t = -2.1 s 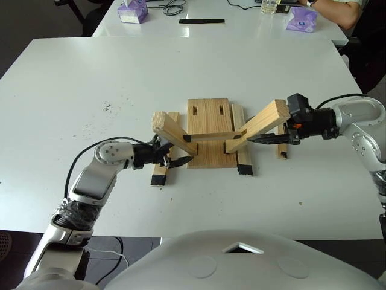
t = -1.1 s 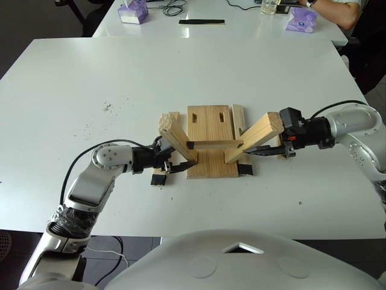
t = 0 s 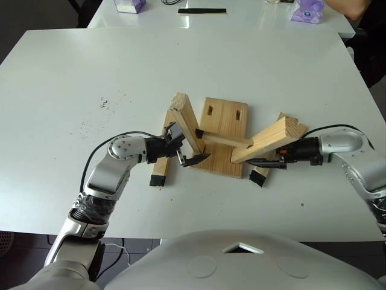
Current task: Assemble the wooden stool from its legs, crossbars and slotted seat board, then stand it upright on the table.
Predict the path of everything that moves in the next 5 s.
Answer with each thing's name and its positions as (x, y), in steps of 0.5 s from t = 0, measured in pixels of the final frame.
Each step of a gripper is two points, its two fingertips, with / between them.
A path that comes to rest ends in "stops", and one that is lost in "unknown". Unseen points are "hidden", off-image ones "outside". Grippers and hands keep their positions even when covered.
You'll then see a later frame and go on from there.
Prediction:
slotted wooden seat board: (221, 137) (220, 136) (220, 135) (221, 134) (223, 134) (223, 133) (224, 132) (222, 130) (220, 127) (217, 126) (218, 124)
wooden stool leg: (188, 122) (187, 123) (187, 125) (187, 125) (189, 124) (189, 124) (189, 123) (193, 125) (198, 127) (192, 123) (189, 117)
wooden stool leg: (267, 140) (266, 137) (266, 135) (266, 134) (266, 134) (266, 133) (267, 132) (269, 125) (272, 118) (266, 116) (264, 116)
short wooden crossbar: (224, 138) (224, 138) (224, 137) (225, 137) (225, 137) (225, 136) (226, 135) (229, 132) (233, 129) (227, 128) (225, 124)
left gripper: (210, 154)/(193, 133) (199, 123)/(181, 105) (188, 91)/(168, 77) (200, 71)/(179, 56) (228, 57)/(205, 40) (199, 82)/(173, 67) (170, 108)/(141, 94) (172, 97)/(141, 82) (173, 86)/(142, 71) (182, 97)/(149, 83) (182, 106)/(152, 91)
right gripper: (245, 161)/(249, 143) (267, 127)/(277, 112) (288, 92)/(306, 80) (276, 75)/(295, 61) (242, 69)/(258, 51) (267, 95)/(290, 80) (291, 121)/(323, 110) (290, 115)/(318, 106) (288, 109)/(314, 101) (285, 90)/(315, 89) (257, 118)/(282, 109)

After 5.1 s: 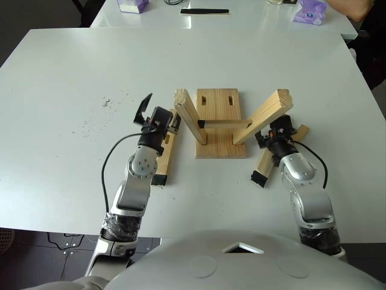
slotted wooden seat board: (219, 124) (219, 124) (219, 124) (219, 124) (213, 121) (209, 127) (207, 132) (216, 131) (231, 128) (227, 132) (222, 135)
wooden stool leg: (189, 116) (189, 116) (189, 116) (189, 116) (235, 139) (248, 140) (242, 133) (261, 119) (292, 97) (279, 90) (265, 83)
wooden stool leg: (264, 116) (262, 116) (262, 116) (262, 116) (277, 107) (269, 92) (259, 84) (257, 76) (254, 62) (233, 66) (213, 70)
short wooden crossbar: (224, 124) (224, 124) (224, 124) (224, 124) (248, 126) (251, 117) (246, 110) (254, 101) (267, 86) (251, 86) (236, 85)
wooden leg with black-taped end: (166, 148) (157, 141) (145, 141) stops
wooden leg with black-taped end: (270, 150) (277, 147) (295, 147) (297, 149) stops
short wooden crossbar: (293, 141) (295, 144) (305, 142) stops
left gripper: (180, 109)/(152, 93) (170, 120)/(147, 107) (158, 119)/(134, 107) (194, 67)/(163, 43) (232, 99)/(210, 72) (242, 119)/(226, 93) (224, 99)/(205, 78) (212, 97)/(196, 75) (207, 112)/(200, 87) (185, 112)/(172, 89) (163, 111)/(144, 91)
right gripper: (255, 126)/(278, 115) (258, 131)/(278, 122) (282, 130)/(301, 123) (264, 149)/(280, 136) (242, 163)/(257, 152) (239, 161)/(251, 147) (248, 166)/(256, 147) (245, 167)/(253, 148) (234, 159)/(245, 142) (260, 156)/(274, 143) (286, 153)/(303, 145)

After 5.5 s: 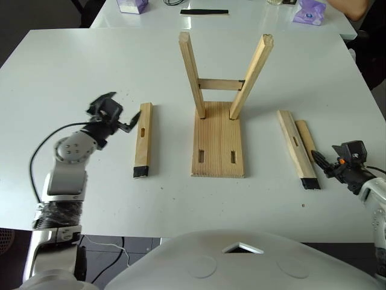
short wooden crossbar: (306, 141) (316, 105) (326, 69) (289, 62) (224, 86) (215, 95) (215, 97) (183, 91) (137, 101) (128, 116) (133, 127)
left gripper: (141, 111)/(116, 92) (161, 101)/(136, 81) (180, 91)/(155, 69) (212, 95)/(190, 65) (243, 108)/(228, 72) (245, 100)/(238, 76) (240, 100)/(236, 84) (198, 89)/(194, 79) (150, 104)/(145, 92) (141, 119)/(137, 108) (145, 130)/(143, 119)
right gripper: (312, 150)/(332, 146) (318, 119)/(335, 116) (325, 88)/(338, 86) (296, 89)/(305, 81) (244, 118)/(250, 100) (238, 124)/(242, 108) (239, 127)/(242, 109) (239, 132)/(243, 117) (255, 137)/(264, 126) stops

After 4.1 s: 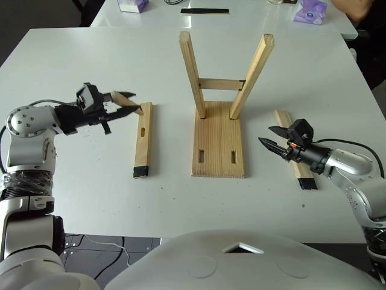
wooden leg with black-taped end: (144, 140) (143, 140) (146, 143) (151, 147) (153, 148) (155, 148) stops
short wooden crossbar: (127, 103) (129, 119) (135, 127) (142, 129) (144, 131) (146, 132) (146, 134) (144, 136) (147, 131) stops
left gripper: (141, 106)/(136, 94) (141, 123)/(138, 112) (147, 130)/(144, 120) (155, 132)/(152, 122) (157, 132)/(154, 123) (160, 133)/(156, 123) (160, 140)/(154, 129) (157, 137)/(149, 125) (157, 104)/(150, 92) (165, 59)/(154, 46) (182, 108)/(175, 94)

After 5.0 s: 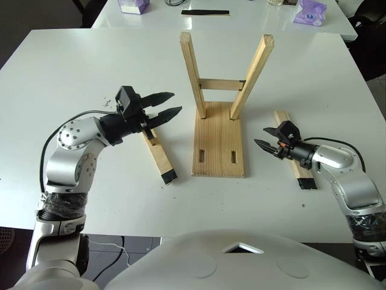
wooden leg with black-taped end: (156, 148) (152, 147) (152, 141) (151, 140) (149, 130) (147, 114) (146, 97) (195, 73) (253, 66) (272, 90) (278, 96)
short wooden crossbar: (148, 129) (140, 131) (144, 125) (145, 122) (140, 112) (133, 95) (126, 78) (139, 50) (164, 41) (180, 71) (191, 87)
left gripper: (182, 108)/(175, 94) (194, 79)/(185, 58) (177, 149)/(172, 134) (157, 152)/(149, 139) (148, 130)/(137, 117) (146, 120)/(135, 109) (145, 111)/(133, 102) (179, 108)/(166, 92) (214, 119)/(202, 94) (219, 139)/(210, 113) (218, 145)/(209, 120)
right gripper: (254, 140)/(263, 129) (255, 141)/(264, 130) (256, 143)/(265, 133) (256, 145)/(266, 136) (257, 145)/(267, 136) (258, 144)/(268, 135) (258, 143)/(269, 133) (251, 131)/(259, 108) (240, 122)/(245, 84) (234, 128)/(236, 91) (238, 127)/(242, 100)

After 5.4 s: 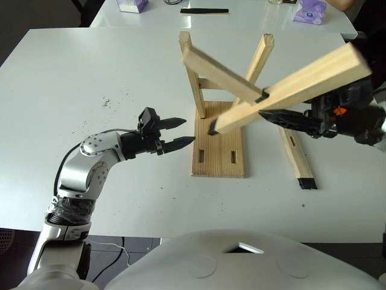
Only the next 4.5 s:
wooden stool leg: (252, 76) (252, 76) (252, 76) (249, 75) (246, 75) stops
wooden stool leg: (192, 74) (192, 74) (192, 74) (190, 75) (187, 75) stops
wooden leg with black-taped end: (293, 89) (275, 135) (277, 140) (271, 139) (265, 138) (259, 137) stops
wooden leg with black-taped end: (296, 149) (296, 149) (296, 149) (296, 149) (296, 149) (296, 149) (293, 149) (293, 149) (310, 113) (323, 85)
short wooden crossbar: (224, 76) (228, 133) (229, 140) (225, 141) (220, 143) (216, 144) stops
left gripper: (195, 138)/(186, 121) (194, 136)/(184, 120) (193, 137)/(183, 121) (194, 136)/(184, 120) (195, 135)/(184, 120) (195, 134)/(184, 119) (179, 128)/(165, 115) (180, 127)/(165, 115) (173, 97)/(157, 87) (168, 73)/(150, 63)
right gripper: (258, 112)/(262, 91) (257, 151)/(258, 132) (259, 155)/(259, 134) (257, 159)/(259, 139) (255, 164)/(259, 145) (252, 168)/(258, 150) (279, 160)/(300, 146) (280, 168)/(302, 158) (300, 135)/(322, 131) (315, 109)/(337, 109)

